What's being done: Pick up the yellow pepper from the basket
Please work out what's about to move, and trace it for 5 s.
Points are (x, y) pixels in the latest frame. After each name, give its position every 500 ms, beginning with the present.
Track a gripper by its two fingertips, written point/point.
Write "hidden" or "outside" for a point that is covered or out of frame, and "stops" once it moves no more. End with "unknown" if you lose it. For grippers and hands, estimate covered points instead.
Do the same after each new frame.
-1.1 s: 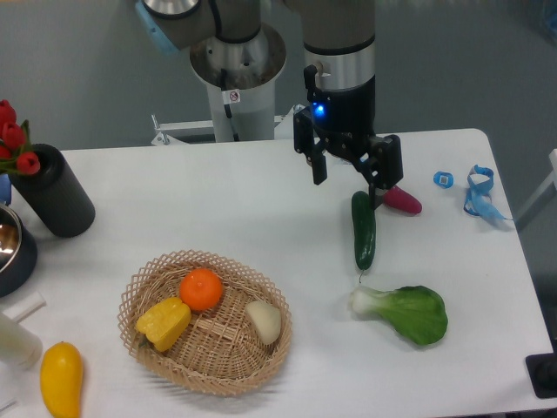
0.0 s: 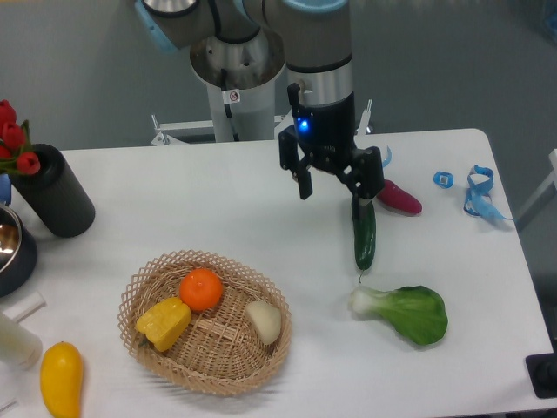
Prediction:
yellow bell pepper: (164, 323) (164, 323) (164, 323) (164, 323) (164, 323) (164, 323) (163, 323) (162, 325) (161, 327) (165, 335) (169, 342)
gripper: (359, 215)/(310, 198) (331, 235)/(279, 219) (280, 273)/(228, 257) (223, 308)/(177, 285) (192, 326)/(150, 301) (188, 333)/(148, 307) (187, 334)/(148, 308) (187, 336)/(149, 310) (174, 331)/(161, 322) (165, 330)/(158, 326) (199, 342)/(190, 338)

